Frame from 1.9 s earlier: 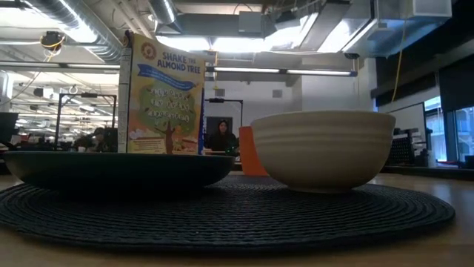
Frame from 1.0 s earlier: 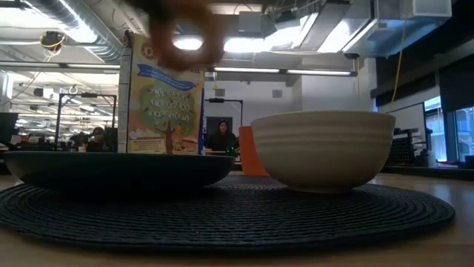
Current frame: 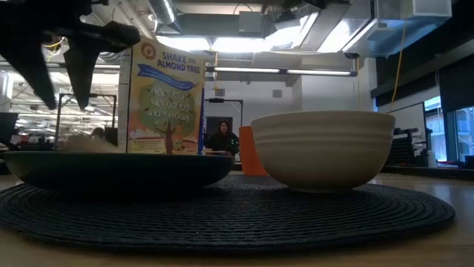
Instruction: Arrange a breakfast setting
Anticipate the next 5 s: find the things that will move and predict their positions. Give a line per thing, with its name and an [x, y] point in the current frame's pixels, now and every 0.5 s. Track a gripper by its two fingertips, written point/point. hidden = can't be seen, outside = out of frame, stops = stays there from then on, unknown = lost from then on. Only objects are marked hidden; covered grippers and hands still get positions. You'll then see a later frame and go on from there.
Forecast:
robot's left gripper: [82, 107]/[54, 109] [176, 40]/[168, 29] [266, 55]/[278, 46] [289, 103]/[302, 99] [289, 140]/[301, 138] [286, 142]/[290, 141] [264, 140]/[265, 140] [263, 118]/[263, 118] [261, 76]/[262, 76] [229, 49]/[229, 48] [210, 30]/[211, 28]
robot's right gripper: outside/[285, 9] [305, 39]/[314, 47] [327, 41]/[337, 47] [337, 38]/[349, 43] [336, 38]/[348, 44] [330, 37]/[343, 43] [307, 51]/[319, 56] [306, 52]/[317, 57] [289, 77]/[298, 85] [273, 102]/[282, 110] [269, 117]/[277, 118]

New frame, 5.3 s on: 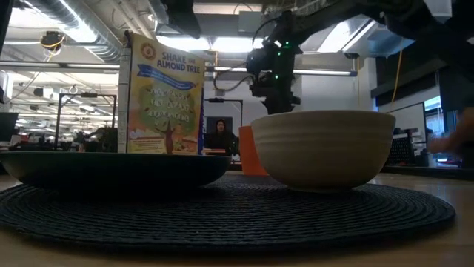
robot's left gripper: [200, 39]/[201, 35] [203, 37]/[205, 33] [203, 37]/[206, 31] [201, 39]/[206, 33] [199, 40]/[204, 36] [188, 37]/[192, 35] [186, 30]/[189, 24] [176, 22]/[179, 17] stops
robot's right gripper: [273, 128]/[278, 128] [274, 144]/[277, 141] [278, 154]/[281, 148] [280, 157]/[284, 149] [274, 150]/[281, 145] [251, 105]/[261, 113] [246, 108]/[254, 112] [262, 113]/[275, 116] [273, 131]/[282, 133] [271, 150]/[281, 151] [274, 156]/[281, 157]

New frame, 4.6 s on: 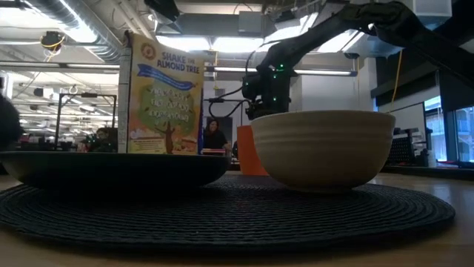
dark red fruit: hidden hidden [252, 100] [235, 52] hidden hidden hidden hidden hidden hidden hidden
robot's left gripper: [176, 22]/[180, 17] [173, 24]/[178, 20] [172, 24]/[178, 20] [180, 15]/[188, 8] outside outside outside outside outside outside outside
robot's right gripper: [270, 151]/[279, 152] [275, 153]/[283, 154] [258, 106]/[268, 112] [237, 46]/[241, 63] outside outside outside outside outside outside outside

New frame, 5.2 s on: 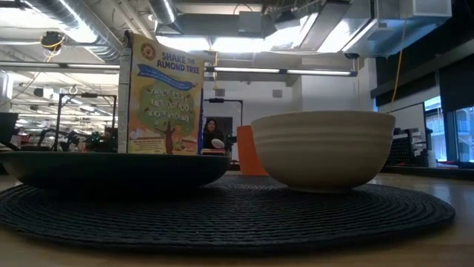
dark red fruit: hidden hidden hidden [137, 38] [117, 86] [112, 118] [113, 122] stops
orange plastic cup: [254, 151] [254, 151] [254, 151] [254, 151] [254, 151] [254, 151] [254, 151] [254, 151] [254, 151] [251, 148] [239, 118]
robot's left gripper: outside outside outside [122, 1]/[122, 0] [50, 91]/[49, 89] [34, 135]/[21, 129] [96, 60]/[91, 48] [152, 62]/[150, 59] [164, 70]/[163, 68] [165, 72]/[165, 70] [166, 68]/[168, 66]
robot's right gripper: outside outside outside outside outside outside [272, 52]/[283, 66] [258, 114]/[272, 119] [258, 138]/[267, 141] [256, 143]/[257, 143] [246, 115]/[246, 115]

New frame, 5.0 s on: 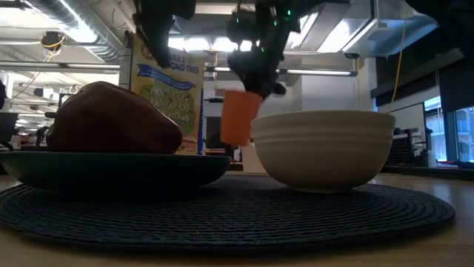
orange plastic cup: [239, 118] [229, 108] [236, 145] stops
robot's left gripper: [166, 68]/[168, 66] [145, 39]/[148, 35] [113, 18]/[115, 11] outside outside outside outside outside outside outside outside
robot's right gripper: [246, 115]/[246, 115] [237, 105]/[237, 105] [241, 137]/[242, 137] [236, 127]/[243, 131] [220, 90]/[231, 101] [210, 85]/[222, 97] [211, 87]/[222, 98] [212, 89]/[224, 100] [211, 86]/[222, 99] [210, 82]/[221, 97] [204, 79]/[216, 95]

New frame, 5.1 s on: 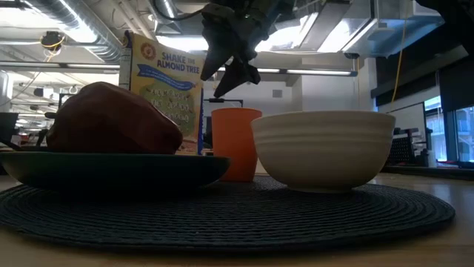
robot's right gripper: [204, 79]/[216, 95] [198, 71]/[211, 90] outside/[187, 13] outside outside outside outside outside outside outside outside

